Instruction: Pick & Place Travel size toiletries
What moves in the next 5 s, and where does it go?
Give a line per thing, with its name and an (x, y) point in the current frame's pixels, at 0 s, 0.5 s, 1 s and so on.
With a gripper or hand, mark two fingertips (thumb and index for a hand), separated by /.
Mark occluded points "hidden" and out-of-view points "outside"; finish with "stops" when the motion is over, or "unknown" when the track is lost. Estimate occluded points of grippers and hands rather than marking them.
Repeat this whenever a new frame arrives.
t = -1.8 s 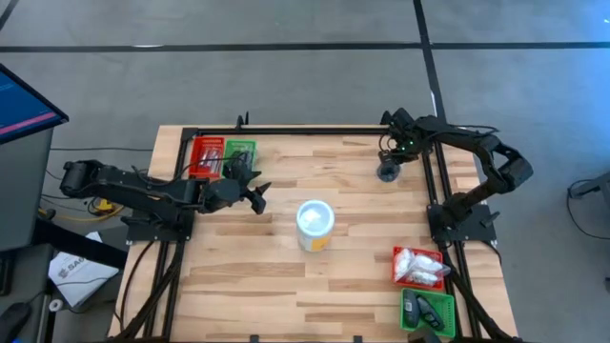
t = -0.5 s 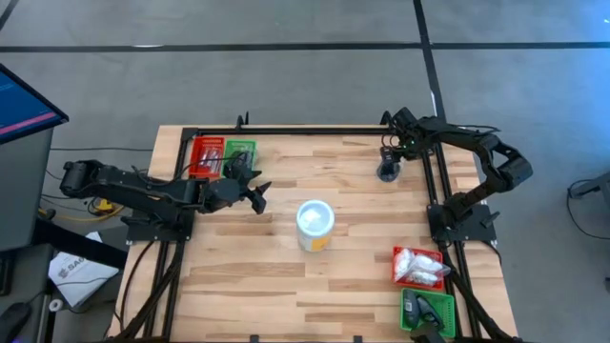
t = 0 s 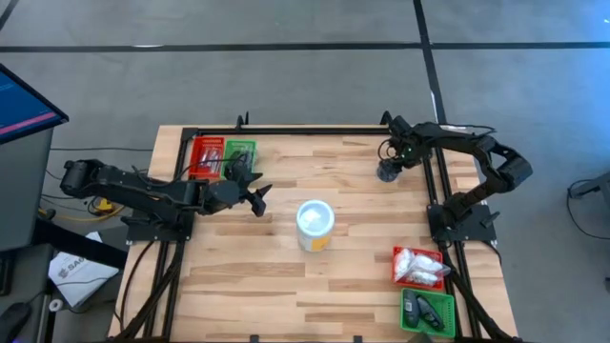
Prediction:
black toiletry item in clear plastic bag: (388, 171) (388, 171) (388, 171) (385, 170) (382, 169) (368, 160) (346, 145) (330, 145) (314, 146) (298, 147) (298, 147)
robot's left gripper: (263, 174)/(272, 184) (263, 174)/(272, 184) (263, 174)/(272, 184) (264, 174)/(272, 184) (264, 174)/(272, 184) (264, 174)/(272, 184) (265, 172)/(274, 182) (270, 166)/(279, 176) (276, 156)/(283, 166) (277, 149)/(281, 158) (286, 148)/(287, 157)
robot's right gripper: (396, 170)/(404, 167) (395, 181)/(402, 177) (393, 186)/(401, 182) (391, 181)/(394, 179) (391, 180)/(391, 180) (377, 169)/(377, 169) (358, 156)/(358, 156) (338, 154)/(338, 154) (324, 156)/(324, 156) (316, 157)/(316, 157) (314, 157)/(314, 157)

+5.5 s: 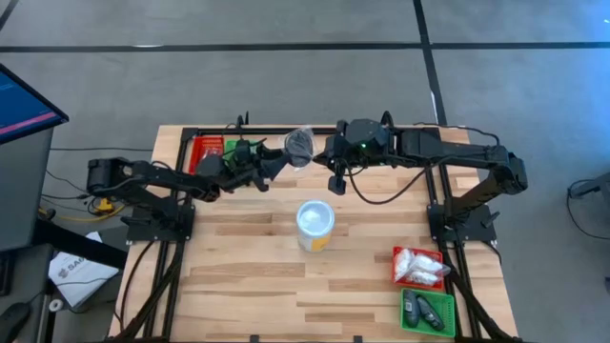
black toiletry item in clear plastic bag: (298, 148) (297, 148) (292, 148) (284, 148) (244, 148) (226, 153) (228, 155) (234, 158) (239, 158) stops
robot's left gripper: (291, 150)/(292, 157) (291, 148)/(291, 152) (292, 151)/(292, 151) (280, 147)/(280, 148) (240, 146)/(241, 147) (222, 150)/(222, 151) (220, 149)/(221, 150) (229, 152)/(230, 153) (227, 149)/(229, 150) (227, 150)/(231, 151) (233, 147)/(238, 149)
robot's right gripper: (313, 160)/(313, 160) (313, 160)/(313, 160) (315, 162)/(315, 161) (329, 162)/(331, 154) stops

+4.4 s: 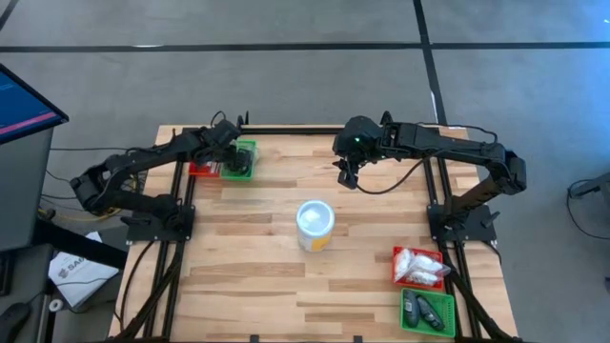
robot's left gripper: (227, 150)/(231, 151) (233, 148)/(237, 149) (235, 144)/(239, 146) (238, 143)/(242, 145) (244, 154)/(248, 156) (246, 154)/(249, 156) (263, 158)/(265, 161) (261, 167)/(262, 171) (252, 177)/(254, 182) (252, 191)/(253, 195) (252, 193)/(253, 197)
robot's right gripper: (333, 164)/(335, 156) (333, 164)/(335, 156) (333, 164)/(335, 156) (333, 164)/(335, 156) (333, 165)/(335, 157) (333, 165)/(335, 157) (325, 177)/(326, 169) (321, 186)/(322, 178) (336, 189)/(337, 181) (355, 193)/(356, 185) (369, 197)/(370, 189)

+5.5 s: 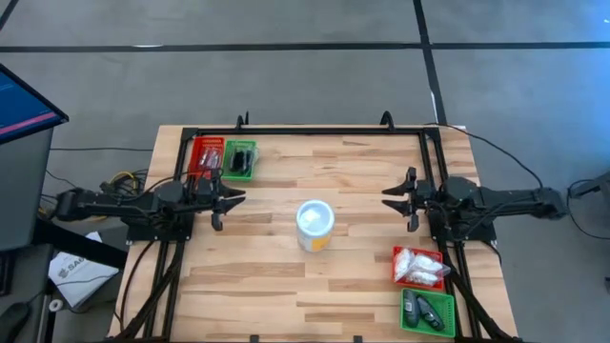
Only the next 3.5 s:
human hand: outside outside outside (0, 323)/(8, 318) (1, 312)/(15, 307) stops

